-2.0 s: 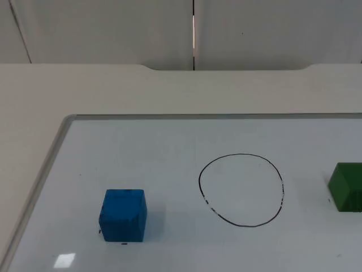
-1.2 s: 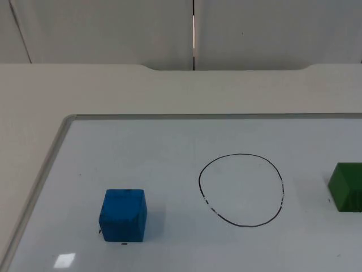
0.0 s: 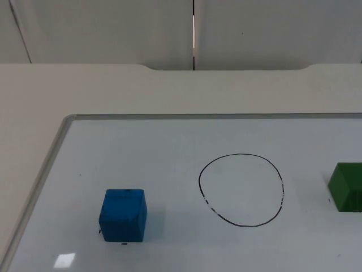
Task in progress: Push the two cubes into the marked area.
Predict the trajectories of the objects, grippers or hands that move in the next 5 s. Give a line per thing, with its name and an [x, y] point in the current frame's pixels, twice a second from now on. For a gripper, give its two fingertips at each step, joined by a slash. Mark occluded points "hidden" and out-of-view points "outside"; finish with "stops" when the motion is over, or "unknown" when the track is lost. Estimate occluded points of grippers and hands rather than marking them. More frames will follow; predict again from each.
blue cube: [123, 215] [123, 215] [123, 215] [123, 215] [123, 215] [124, 215] [126, 215] [129, 215] [132, 215] [138, 213] [151, 211]
robot's left gripper: outside outside outside [26, 179]/[26, 179] [58, 215]/[58, 215] [58, 231]/[58, 231] [74, 232]/[74, 232] [91, 233]/[91, 233] [110, 241]/[110, 241] [115, 223]/[115, 223] [125, 220]/[125, 220]

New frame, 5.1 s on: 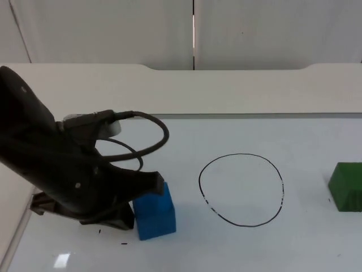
blue cube: [153, 210] [157, 210] [162, 210] [171, 210] [179, 210] [185, 210] [188, 209] [190, 209] [194, 206] [199, 201] [204, 197]
robot's left gripper: [129, 222]/[129, 222] [133, 221]/[133, 221] [137, 219]/[137, 219] [140, 218]/[140, 218] [156, 217]/[156, 217] [166, 233]/[166, 233] [170, 240]/[170, 240] [182, 236]/[182, 236] [174, 226]/[174, 226] [178, 210]/[178, 210] [183, 213]/[183, 213]

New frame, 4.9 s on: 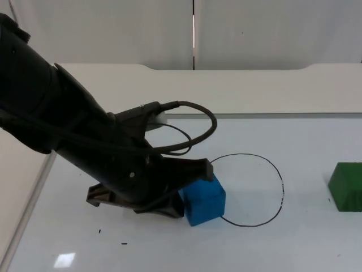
blue cube: [203, 197] [210, 194] [217, 191] [222, 191] [226, 189] [230, 187] stops
robot's left gripper: [181, 212]/[181, 212] [193, 197]/[193, 197] [198, 198]/[198, 198] [199, 197]/[199, 197] [209, 196]/[209, 196] [214, 198]/[214, 198] [209, 198]/[209, 198] [167, 144]/[167, 144] [79, 122]/[79, 122] [22, 47]/[22, 47] outside

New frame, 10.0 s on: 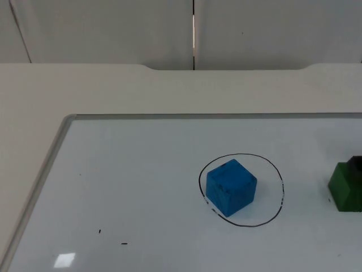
green cube: [352, 187] [348, 188] [344, 188] [339, 189] [337, 188] [335, 188] [328, 187] [312, 186] [309, 186] [291, 184] [286, 181]
robot's right gripper: outside outside outside outside outside outside outside [350, 187]/[350, 187] [347, 194]/[347, 194] [324, 192]/[325, 192] [324, 185]/[324, 185]

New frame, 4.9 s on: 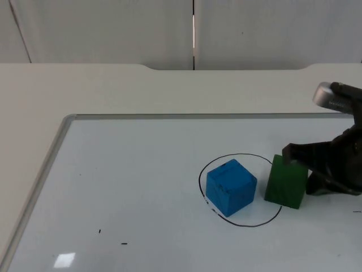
green cube: [287, 181] [282, 179] [282, 179] [278, 178] [275, 177] [271, 176] [269, 176] [268, 176] [266, 176] [264, 176] [263, 176]
robot's right gripper: [324, 186]/[324, 187] [318, 180]/[318, 180] [316, 188]/[316, 188] [304, 168]/[305, 168] [304, 173]/[304, 173] [304, 170]/[304, 170] [303, 181]/[303, 181] [302, 172]/[302, 172] [293, 163]/[293, 163] [304, 149]/[304, 149] outside

